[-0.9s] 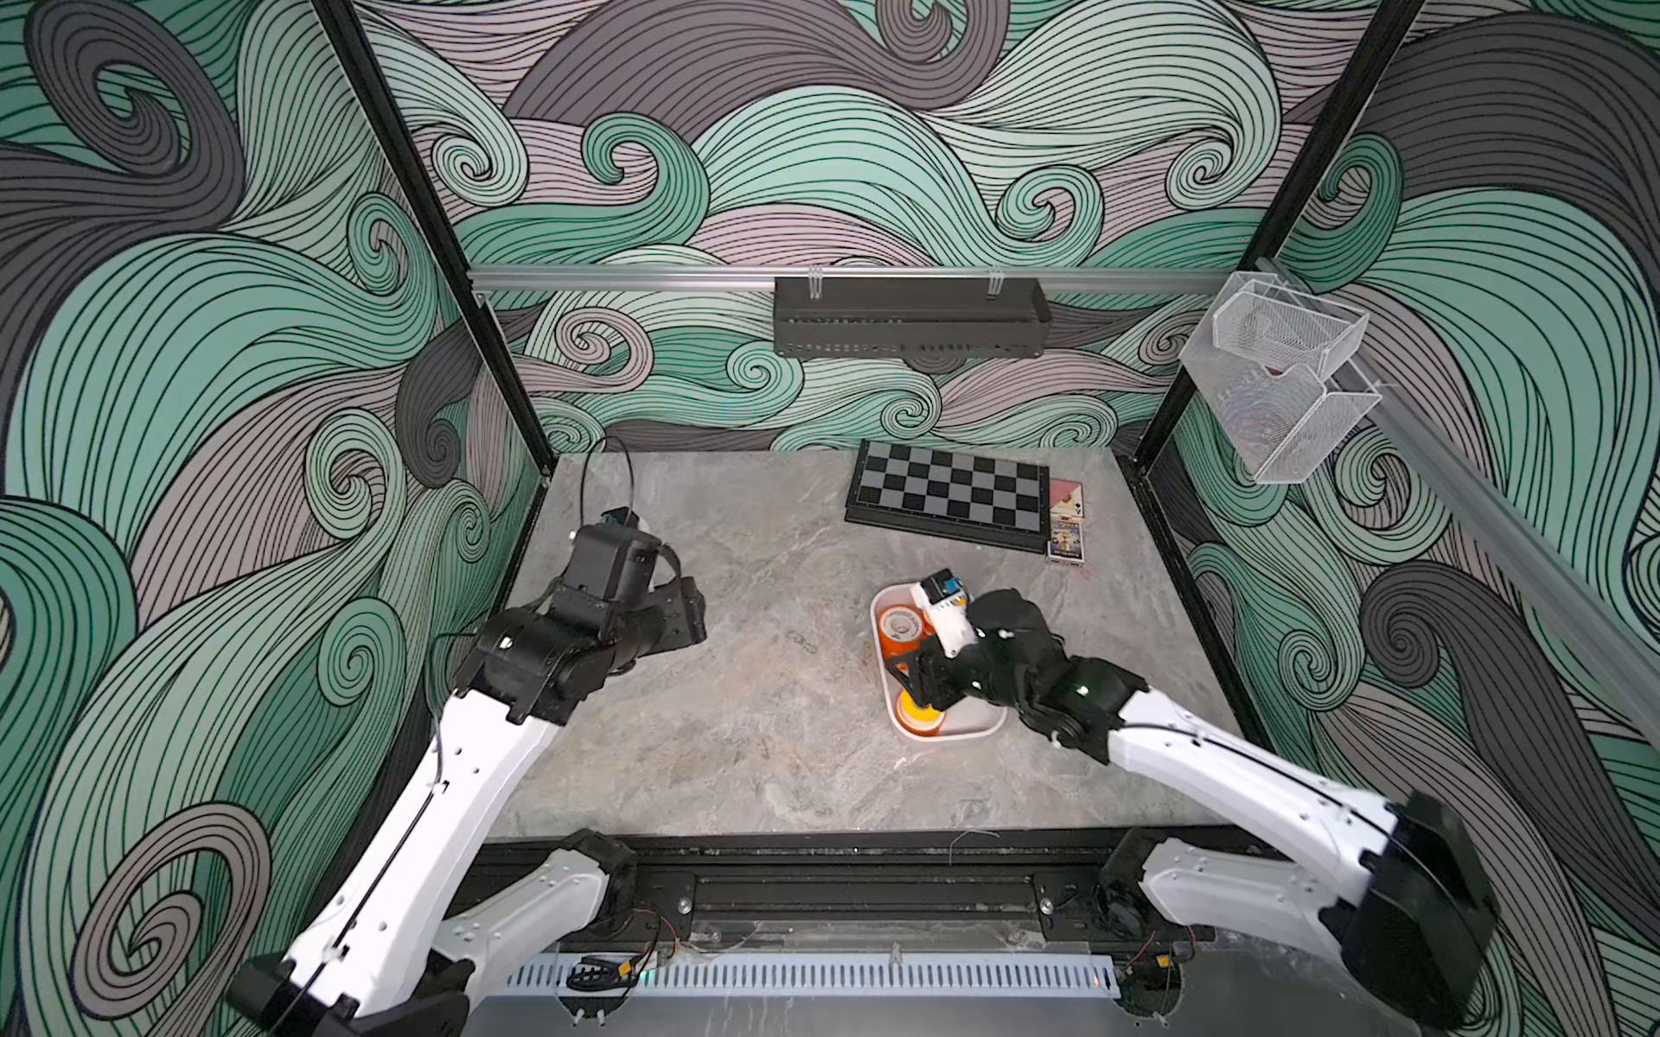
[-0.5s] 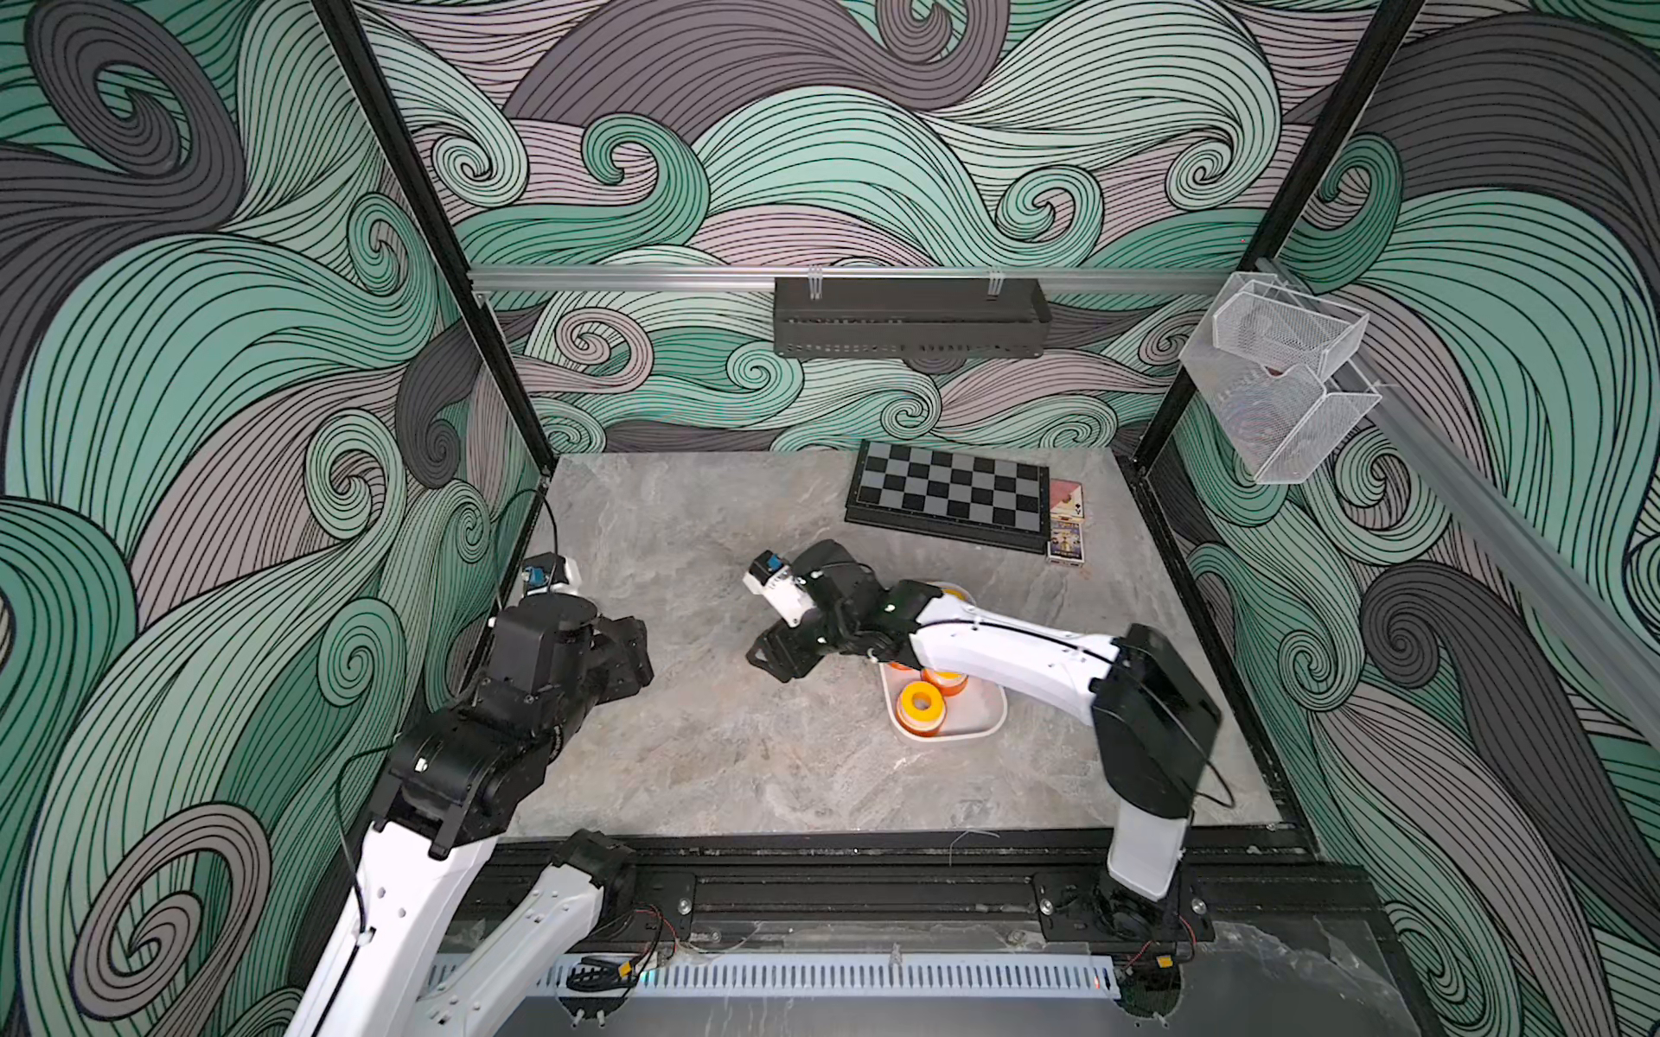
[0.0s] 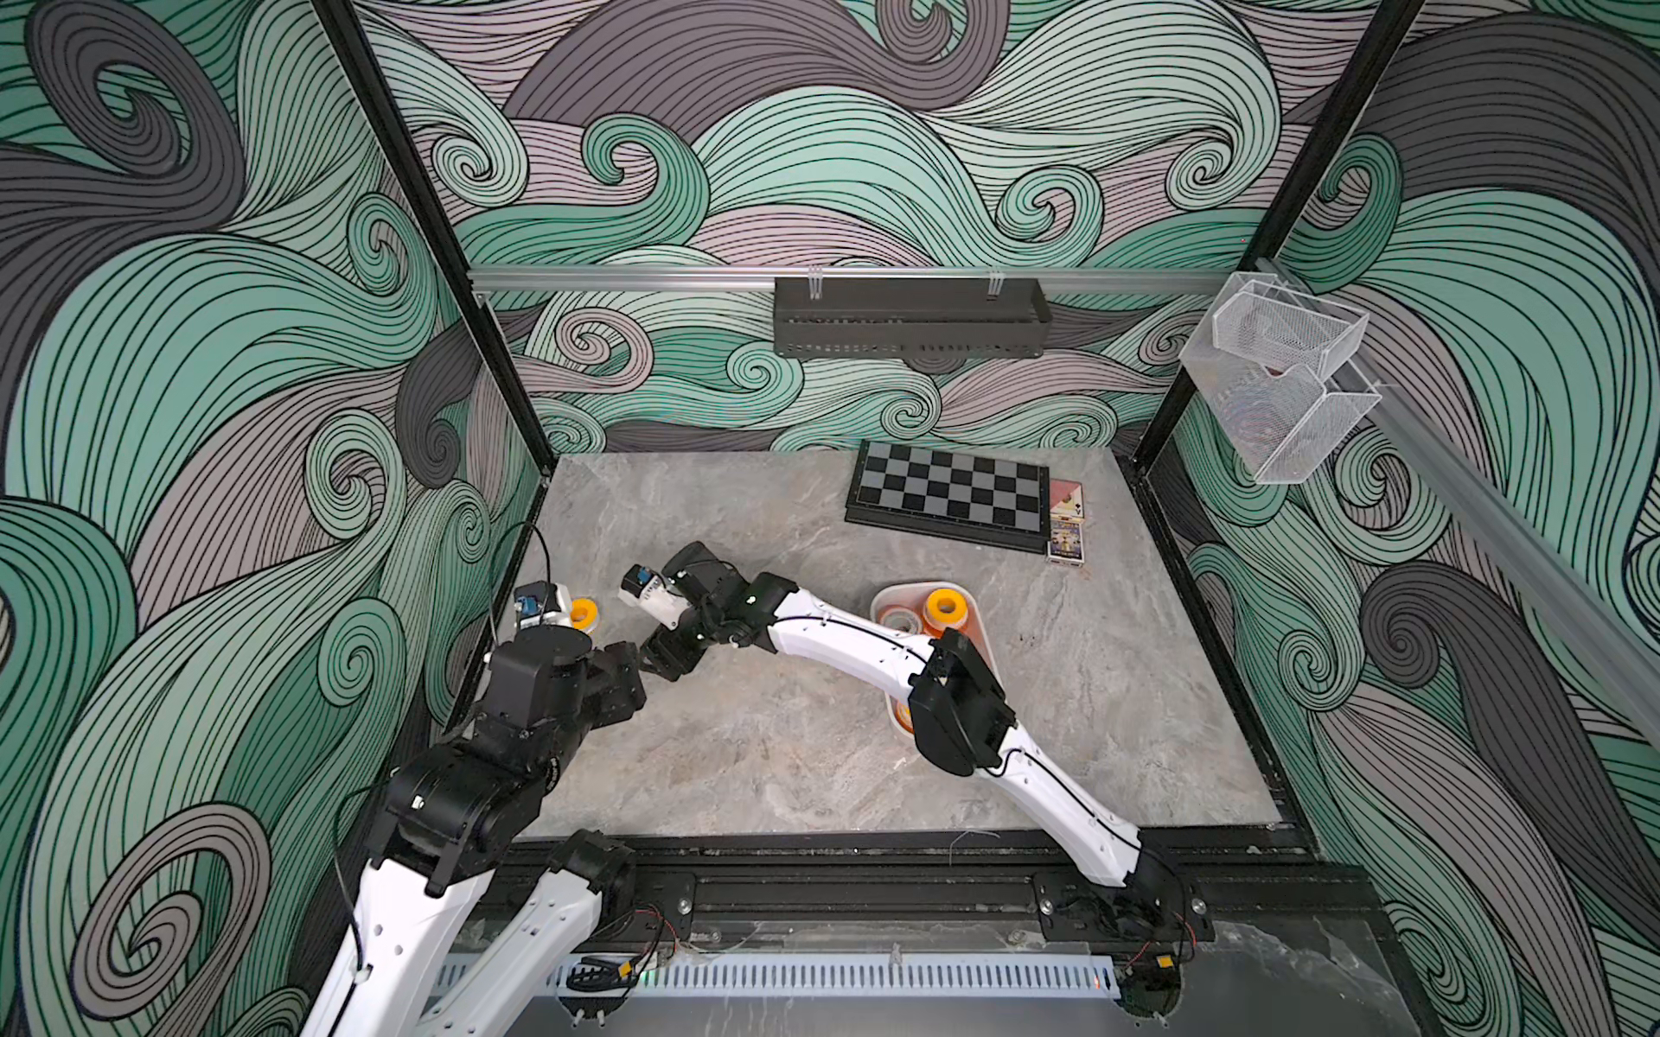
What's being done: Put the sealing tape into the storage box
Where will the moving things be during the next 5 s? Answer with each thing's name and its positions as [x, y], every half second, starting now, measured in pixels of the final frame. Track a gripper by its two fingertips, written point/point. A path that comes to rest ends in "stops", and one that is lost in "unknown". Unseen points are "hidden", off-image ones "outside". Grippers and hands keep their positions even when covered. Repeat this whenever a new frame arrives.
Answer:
yellow sealing tape roll: [578, 614] hidden [578, 614] [578, 614] [578, 614] [578, 619] [672, 582] [834, 575] [878, 589] [889, 606] [900, 622]
robot's left gripper: [576, 666]/[634, 649] [552, 667]/[608, 642] [533, 659]/[579, 618] [558, 639]/[599, 602] [562, 633]/[600, 602] [566, 635]/[596, 612] [645, 598]/[678, 583] [833, 568]/[870, 568] [881, 606]/[917, 611] [883, 610]/[921, 617] [882, 613]/[926, 622]
robot's right gripper: [640, 661]/[666, 629] [638, 656]/[665, 627] [704, 652]/[734, 626] [776, 681]/[806, 647] [779, 694]/[809, 661] [779, 696]/[808, 663] [816, 690]/[846, 656] [962, 689]/[1001, 673] [978, 694]/[1020, 681] stops

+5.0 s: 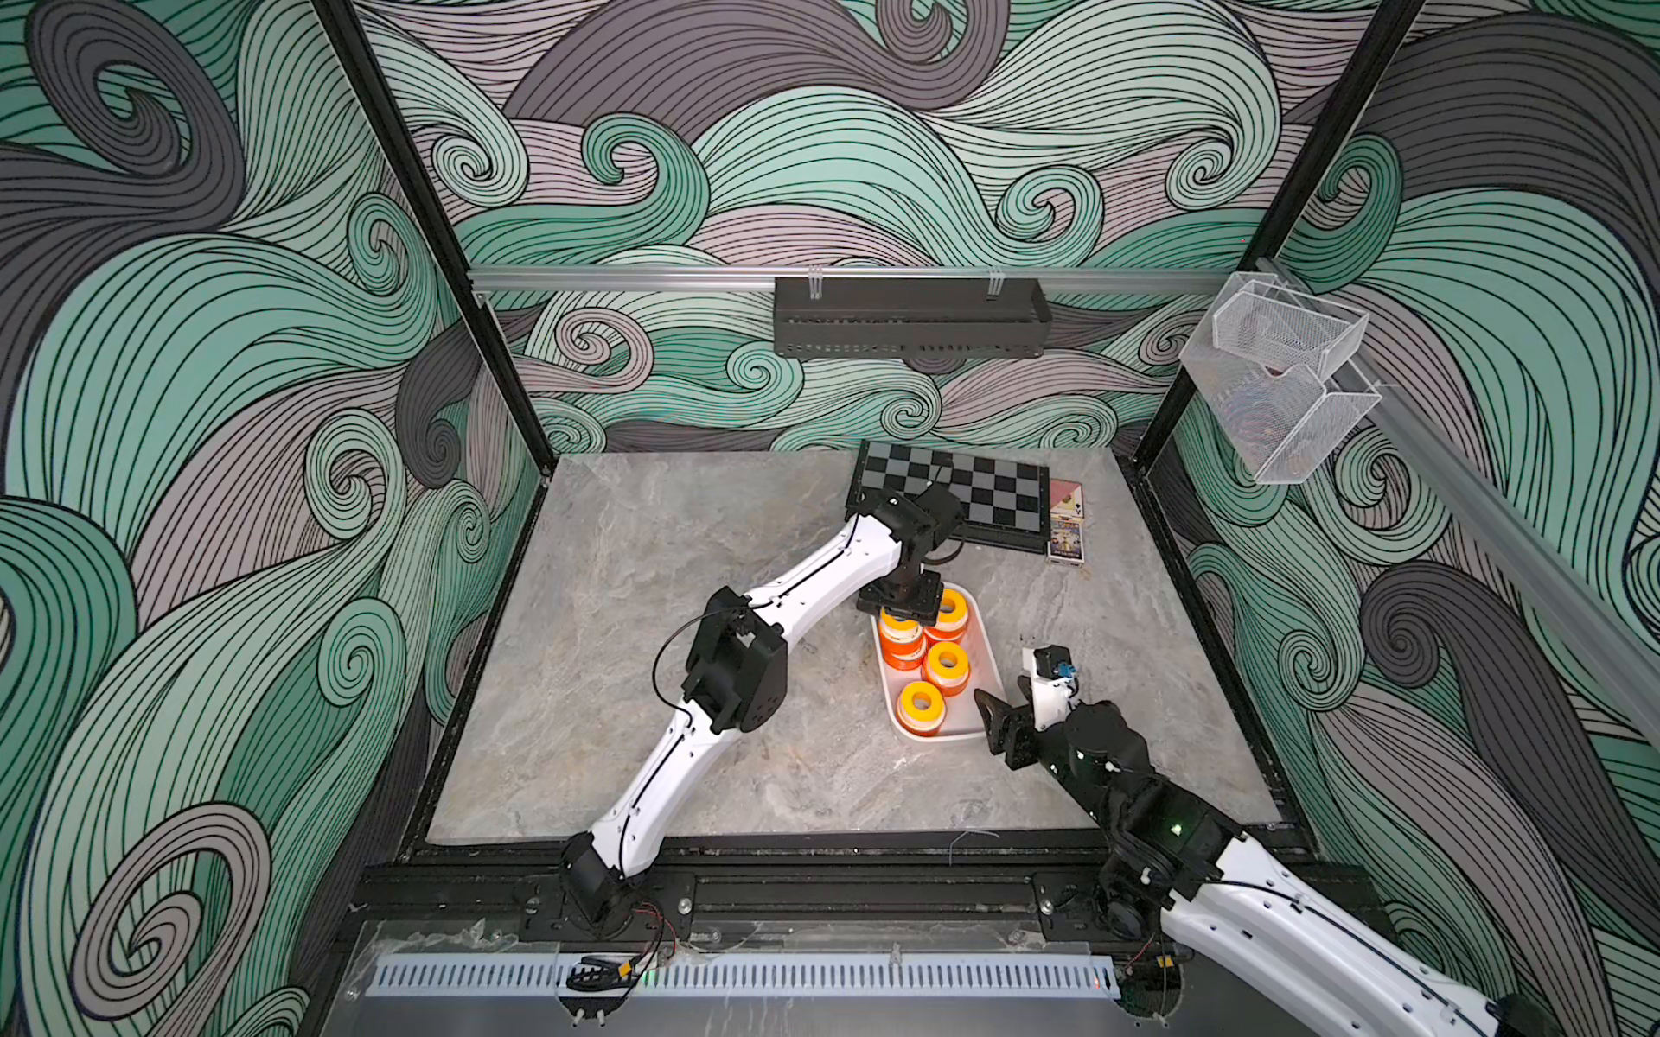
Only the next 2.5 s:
robot's left gripper: [882, 613]/[926, 622] [840, 547]/[902, 561] [653, 586]/[725, 587] [601, 621]/[667, 612] [614, 616]/[674, 609] [621, 594]/[680, 590]
robot's right gripper: [976, 693]/[1018, 681] [975, 691]/[1025, 678] [993, 621]/[1061, 618] [1028, 622]/[1095, 623] [1022, 579]/[1085, 577] [1022, 584]/[1085, 582]

